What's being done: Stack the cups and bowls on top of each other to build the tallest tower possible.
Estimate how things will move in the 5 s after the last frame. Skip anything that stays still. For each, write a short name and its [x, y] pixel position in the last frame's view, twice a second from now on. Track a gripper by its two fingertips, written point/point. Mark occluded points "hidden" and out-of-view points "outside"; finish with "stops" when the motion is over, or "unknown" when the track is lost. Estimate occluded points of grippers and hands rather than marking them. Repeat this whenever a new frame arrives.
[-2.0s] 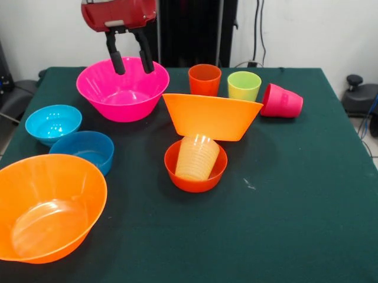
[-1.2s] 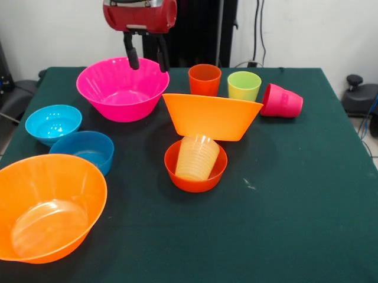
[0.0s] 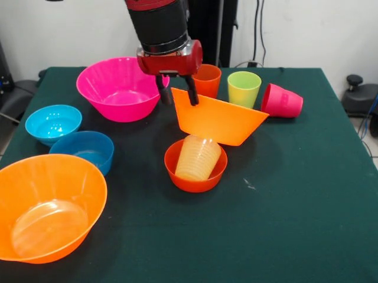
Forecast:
gripper: [203, 103]/[182, 104] [224, 93]/[202, 99] [231, 93]/[208, 99] [209, 119]/[184, 123] [192, 121]/[165, 124] [192, 129]/[167, 133] [207, 136]/[183, 142] [214, 138]/[192, 144] [217, 137]/[194, 144] [223, 129]/[200, 136] [220, 126]/[199, 133]

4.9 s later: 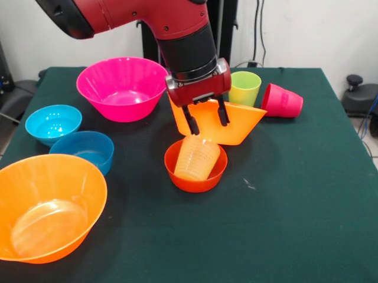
orange oval bowl: [214, 119] [214, 119] [214, 119] [214, 119] [217, 116] [219, 114] [220, 114] [223, 110] [224, 107] stops
translucent pale orange cup: [197, 158] [197, 158] [197, 158] [197, 158] [196, 158] [196, 157] [197, 157] [201, 152] [204, 150] [207, 150] [209, 150]
small red-orange bowl: [196, 165] [196, 165] [196, 165] [196, 165] [196, 165] [196, 165] [196, 165] [199, 160] [203, 159] [205, 159] [207, 159]
lime green cup: [243, 90] [243, 90] [243, 90] [243, 90] [245, 89] [245, 88] [245, 88] [245, 85] [239, 79] [231, 76] [225, 76]
gripper: [225, 125]/[203, 132] [210, 130]/[189, 136] [182, 142]/[160, 146] [196, 145]/[174, 150] [211, 143]/[190, 148] [207, 142]/[186, 148] [209, 142]/[188, 147] [214, 133]/[194, 139] [215, 129]/[195, 136] [216, 130]/[196, 137] [218, 130]/[198, 137]

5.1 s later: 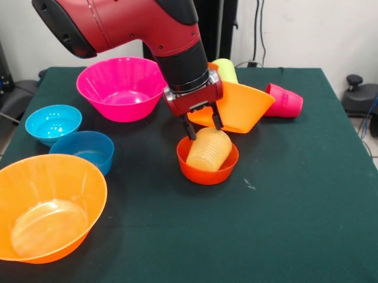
orange oval bowl: [226, 106] [225, 103] [220, 99] [219, 97] [217, 106] stops
translucent pale orange cup: [209, 150] [216, 148] [218, 149] [218, 150] stops
small red-orange bowl: [207, 159] [214, 157] [216, 156] stops
red-orange cup: [202, 81] [200, 80] hidden [192, 72] hidden [191, 69] stops
gripper: [220, 129]/[200, 137] [225, 127]/[206, 136] [234, 120]/[216, 131] [237, 118]/[220, 129] [209, 130]/[190, 138] [172, 124]/[151, 127] [155, 116]/[132, 116] [154, 114]/[131, 114] [182, 113]/[160, 114] [216, 121]/[195, 120] [201, 126]/[177, 122]

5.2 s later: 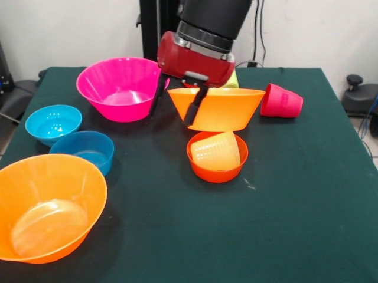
gripper: [183, 124]/[159, 118] [176, 125]/[153, 116] [175, 128]/[154, 119] [171, 130]/[151, 121] [193, 128]/[173, 119] [216, 130]/[196, 121] [225, 139]/[207, 131] [222, 149]/[204, 140] [223, 146]/[205, 137] [230, 133]/[212, 123] [236, 133]/[217, 123]

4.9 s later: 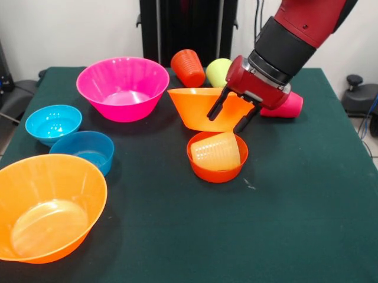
translucent pale orange cup: [216, 152] [216, 152] [216, 152] [215, 151] [214, 150] [214, 148] [210, 145] [203, 146] [216, 147] [213, 150] [201, 149]
small red-orange bowl: [217, 156] [217, 156] [217, 156] [217, 156] [217, 156] [217, 156] [216, 156] [210, 159] stops
gripper: [234, 132]/[215, 122] [244, 137]/[226, 127] [241, 141]/[224, 132] [226, 139]/[209, 129] [220, 137]/[203, 126] [213, 136]/[196, 125] [187, 139]/[168, 128] [169, 139]/[149, 127] [175, 135]/[155, 124] [191, 127]/[169, 116] [188, 112]/[165, 101]

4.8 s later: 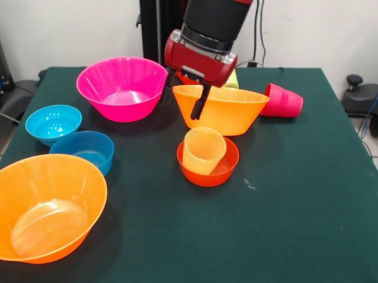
gripper: [190, 117]/[168, 107] [192, 108]/[168, 98] [196, 95]/[172, 87] [174, 79]/[151, 74] [186, 74]/[163, 73] [227, 66]/[203, 69] [238, 73]/[214, 78] [232, 77]/[210, 85] [240, 81]/[221, 92] [230, 80]/[210, 90] [200, 78]/[179, 87]

